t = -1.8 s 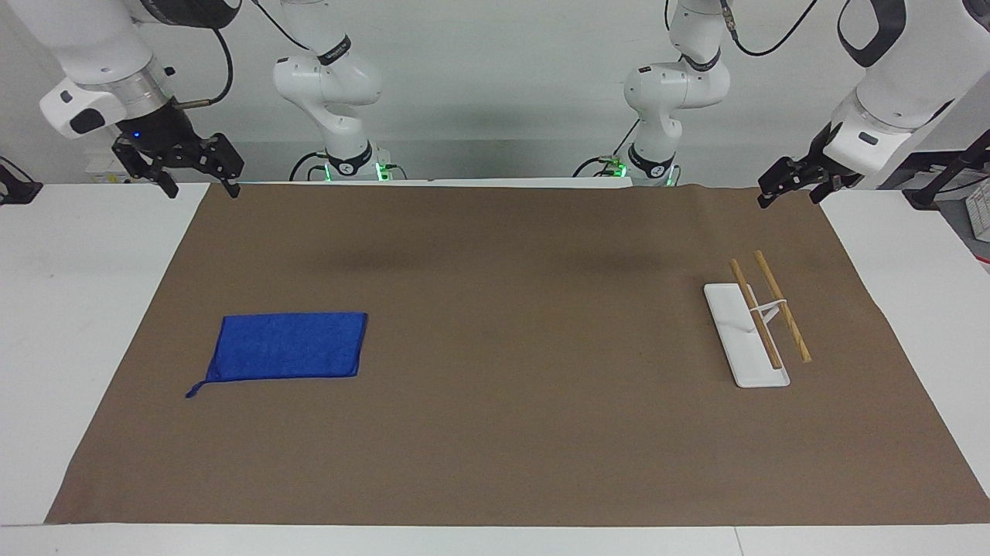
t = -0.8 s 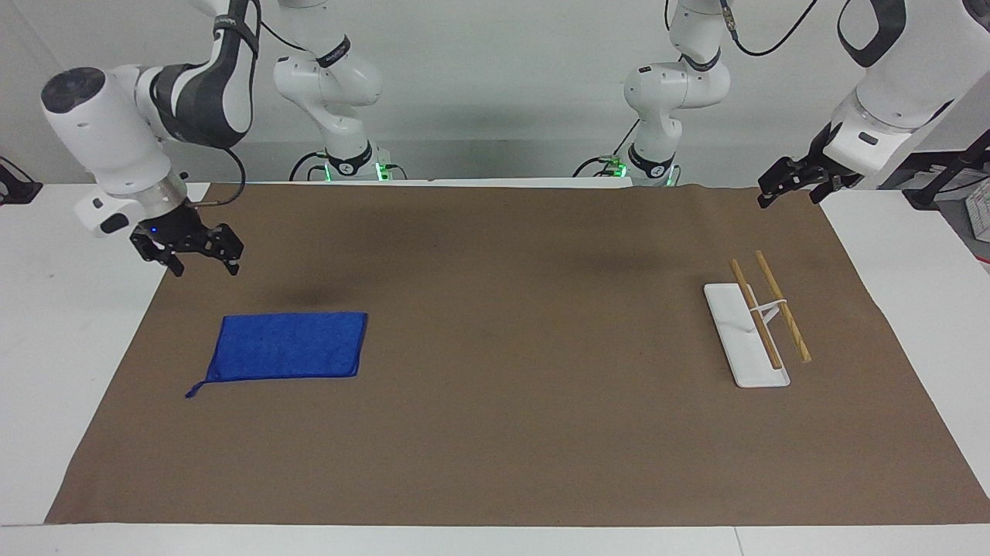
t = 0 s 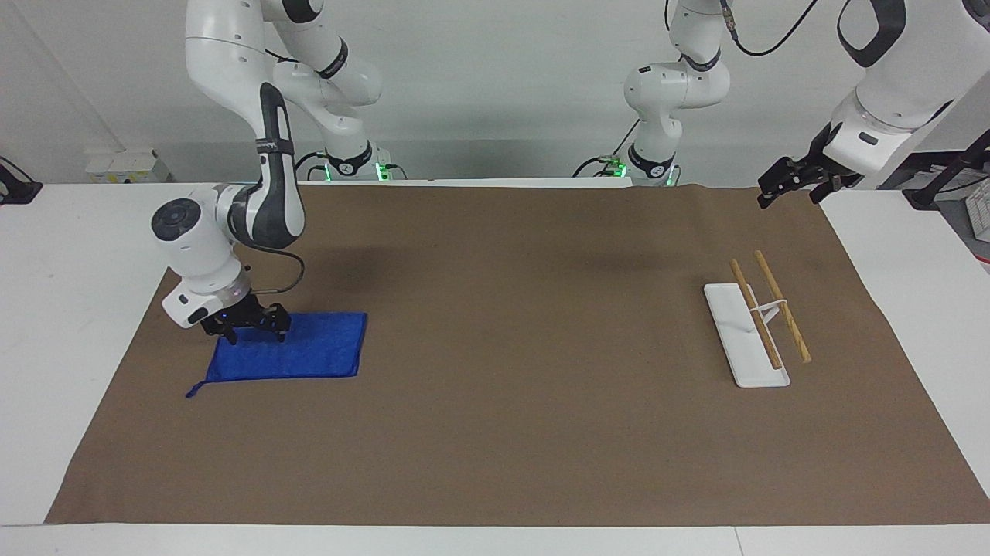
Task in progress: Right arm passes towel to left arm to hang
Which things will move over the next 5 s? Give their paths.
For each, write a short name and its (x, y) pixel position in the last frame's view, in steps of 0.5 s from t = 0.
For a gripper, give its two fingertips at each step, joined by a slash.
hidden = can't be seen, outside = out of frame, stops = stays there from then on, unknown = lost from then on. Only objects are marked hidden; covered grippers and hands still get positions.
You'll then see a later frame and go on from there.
blue towel: (288, 346) (288, 346) (287, 344) (309, 341) (400, 308) (502, 280) (592, 256) (622, 239) (621, 238) (624, 238) (628, 243)
robot's left gripper: (766, 203)/(814, 198) (766, 203)/(814, 198) (766, 203)/(814, 198) (766, 203)/(814, 198) (763, 211)/(803, 196) (718, 250)/(720, 218) (681, 254)/(671, 219) (666, 257)/(654, 222) (647, 252)/(639, 223) (646, 242)/(645, 240) (649, 242)/(649, 242)
robot's right gripper: (237, 341)/(281, 339) (243, 344)/(286, 341) (255, 345)/(277, 343) (287, 334)/(290, 334) (377, 291)/(379, 292) (508, 263)/(510, 264) (588, 243)/(589, 244) (612, 224)/(613, 225) stops

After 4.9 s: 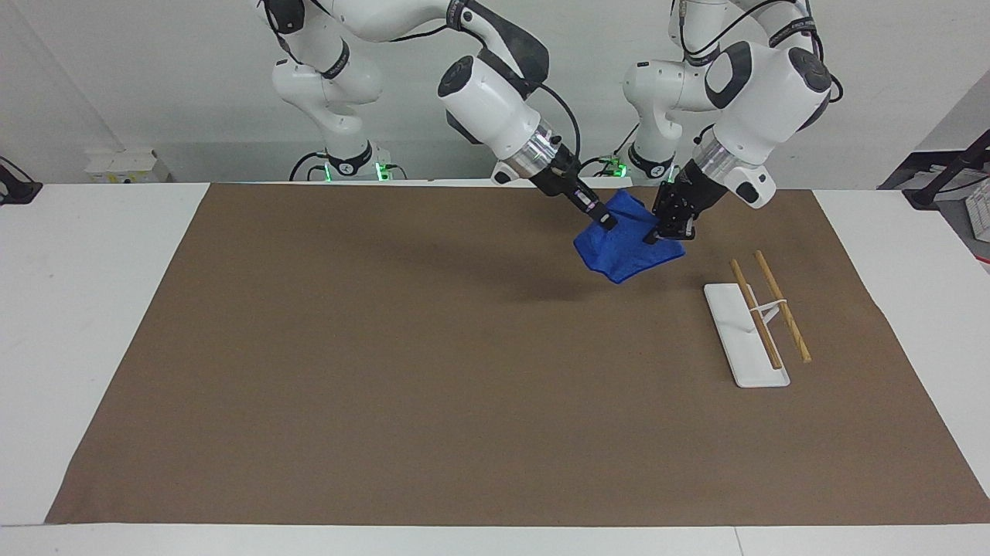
blue towel: (626, 239) (638, 262) (674, 277) (727, 287) (755, 301) (761, 314) (777, 323) (798, 328) (807, 327) (800, 326) (780, 330)
robot's left gripper: (649, 242)/(649, 242) (652, 245)/(652, 244) (683, 260)/(682, 259) (737, 270)/(737, 269) (770, 290)/(769, 289) (777, 300)/(777, 299) (800, 315)/(799, 314) (830, 315)/(829, 315) (853, 312)/(853, 311) (842, 309)/(842, 308) (820, 297)/(820, 294)
robot's right gripper: (612, 225)/(613, 226) (603, 218)/(617, 232) (559, 241)/(594, 243) (414, 288)/(455, 279) (275, 284)/(322, 283) (210, 251)/(261, 253) stops

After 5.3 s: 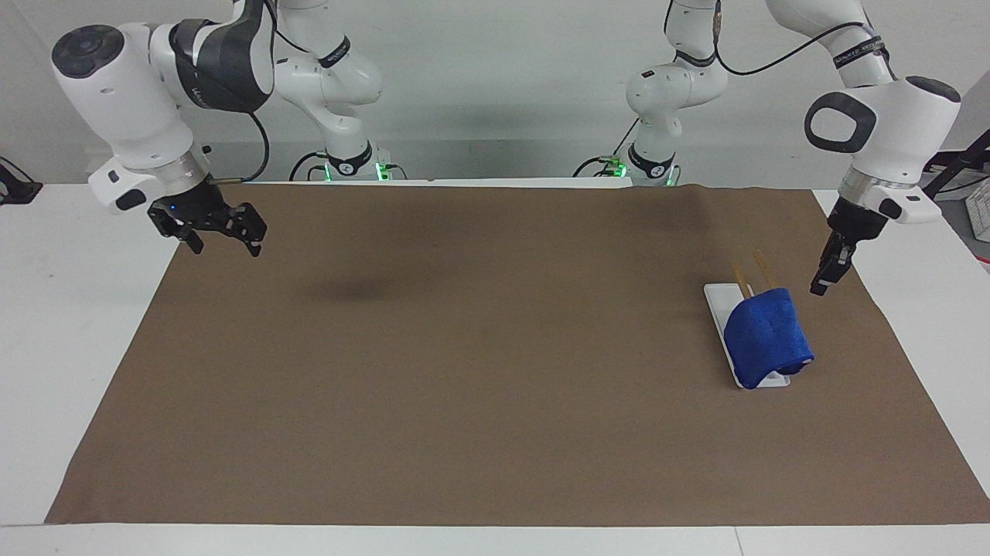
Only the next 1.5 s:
robot's left gripper: (821, 292)/(821, 286) (844, 281)/(851, 263) (820, 238)/(851, 217) (773, 200)/(820, 189)

